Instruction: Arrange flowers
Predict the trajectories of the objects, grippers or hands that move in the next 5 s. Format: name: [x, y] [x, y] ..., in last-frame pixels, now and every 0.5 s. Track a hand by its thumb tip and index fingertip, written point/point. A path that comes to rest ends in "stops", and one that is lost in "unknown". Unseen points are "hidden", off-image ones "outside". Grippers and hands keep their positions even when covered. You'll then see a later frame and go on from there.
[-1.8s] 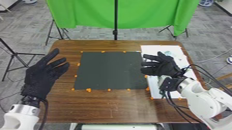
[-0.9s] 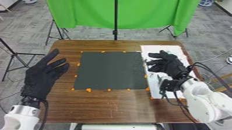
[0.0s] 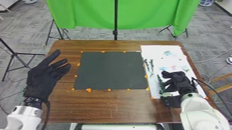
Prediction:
green fern leaf: [162, 87] [162, 87] [162, 87] [162, 87] [162, 87] [161, 86] [161, 85] [162, 85] [146, 83] [120, 78] [94, 72]
left black-gloved robot hand: [59, 51]/[66, 60] [59, 51]/[66, 60] [59, 51]/[66, 60] [59, 51]/[66, 60] [59, 51]/[67, 60] [59, 51]/[67, 60] [59, 51]/[66, 60] [58, 50]/[66, 60] [59, 43]/[67, 54] [63, 33]/[70, 44] [66, 22]/[74, 35]
right black-gloved robot hand: [163, 73]/[162, 85] [167, 69]/[173, 81] [163, 78]/[174, 88] [161, 86]/[171, 91] [157, 90]/[164, 93] [157, 89]/[162, 92] [158, 88]/[162, 91] [160, 87]/[163, 90] [146, 83]/[149, 87] [120, 77]/[123, 80] [95, 70]/[98, 74]

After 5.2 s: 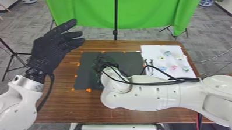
green fern leaf: [98, 73] [97, 75] [95, 77] [95, 79] stops
yellow-green branching sprig: hidden hidden [190, 86] [190, 86] [190, 86] hidden hidden [190, 86] [190, 86] [190, 86] [195, 84]
left black-gloved robot hand: [75, 21]/[82, 34] [78, 19]/[84, 32] [74, 20]/[81, 33] [66, 19]/[73, 33] [56, 23]/[65, 36] [50, 38]/[59, 48] [48, 39]/[57, 50] [48, 41]/[57, 52] [50, 42]/[59, 52] stops
right black-gloved robot hand: [97, 69]/[99, 73] [98, 74]/[101, 78] [97, 77]/[100, 81] [95, 79]/[99, 82] [100, 67]/[102, 77] [132, 48]/[142, 56] [179, 60]/[188, 69] [186, 86]/[196, 94] [190, 91]/[199, 97] [187, 91]/[194, 95] [190, 89]/[196, 92]

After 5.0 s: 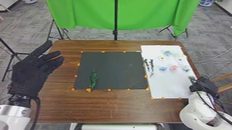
yellow-green branching sprig: [195, 84] [188, 83] [174, 74] [138, 66] [110, 60] [108, 70] [109, 75] [105, 78] stops
left black-gloved robot hand: [51, 43]/[59, 53] [50, 42]/[59, 53] [50, 42]/[58, 52] [52, 38]/[60, 49] [56, 31]/[64, 42] [61, 28]/[69, 40] [62, 26]/[70, 38] [63, 25]/[71, 38] [62, 26]/[70, 39] [60, 29]/[68, 41] [60, 32]/[67, 43]
right black-gloved robot hand: [190, 89]/[196, 92] [188, 88]/[192, 91] [176, 80]/[181, 83] [143, 71]/[147, 74] [115, 64]/[120, 68] [113, 72]/[117, 75] [112, 78]/[116, 82] [109, 80]/[113, 84] [107, 80]/[111, 84] [103, 79]/[108, 84] [105, 76]/[111, 83]

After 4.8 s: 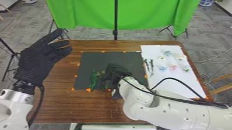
dark forked sprig: [149, 67] [149, 67] [149, 67] [149, 67] [149, 67] [148, 67] [149, 64] [142, 61] [128, 65] [123, 77] [125, 77]
left black-gloved robot hand: [61, 31]/[68, 42] [59, 33]/[66, 45] [57, 35]/[65, 47] [55, 37]/[63, 48] [56, 37]/[64, 48] [56, 36]/[65, 48] [59, 35]/[67, 46] [58, 37]/[65, 48] [53, 42]/[61, 53] [54, 43]/[61, 54] [54, 43]/[62, 54]
right black-gloved robot hand: [103, 78]/[108, 84] [109, 73]/[115, 80] [127, 70]/[133, 76] [145, 66]/[151, 72] [146, 65]/[152, 70] [143, 64]/[148, 70] [145, 62]/[149, 67] [140, 60]/[144, 65] [126, 65]/[131, 70] [120, 76]/[124, 81] [121, 73]/[126, 80]

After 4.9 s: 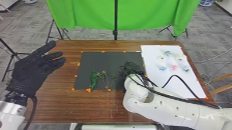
left black-gloved robot hand: [54, 43]/[62, 54] [54, 44]/[61, 55] [54, 45]/[61, 55] [53, 46]/[60, 56] [53, 46]/[60, 56] [52, 47]/[59, 57] [51, 47]/[58, 57] [52, 46]/[60, 56] [54, 45]/[61, 55] [55, 42]/[62, 52] [61, 31]/[68, 42]
right black-gloved robot hand: [121, 73]/[125, 80] [124, 73]/[129, 80] [127, 74]/[133, 80] [130, 73]/[136, 79] [131, 70]/[139, 76] [132, 67]/[142, 74] [138, 65]/[148, 71] [155, 67]/[162, 71] [159, 71]/[163, 72] [142, 68]/[146, 71] [105, 71]/[109, 75]

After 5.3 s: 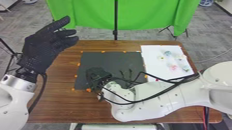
light blue flower: hidden hidden [87, 80] [88, 80] [88, 78] [86, 79] [82, 81] [80, 82] stops
left black-gloved robot hand: [69, 19]/[75, 32] [71, 19]/[78, 32] [77, 20]/[83, 33] [78, 22]/[84, 34] [79, 23]/[84, 35] [77, 23]/[82, 36] [73, 23]/[79, 35] [72, 23]/[78, 35] [73, 22]/[78, 35] [73, 23]/[79, 35] [68, 22]/[75, 35]
right black-gloved robot hand: [88, 79]/[91, 82] [86, 77]/[89, 81] [87, 78]/[89, 82] [88, 77]/[90, 82] [89, 76]/[91, 80] [86, 76]/[89, 81] [81, 78]/[84, 83] [78, 78]/[82, 85] stops

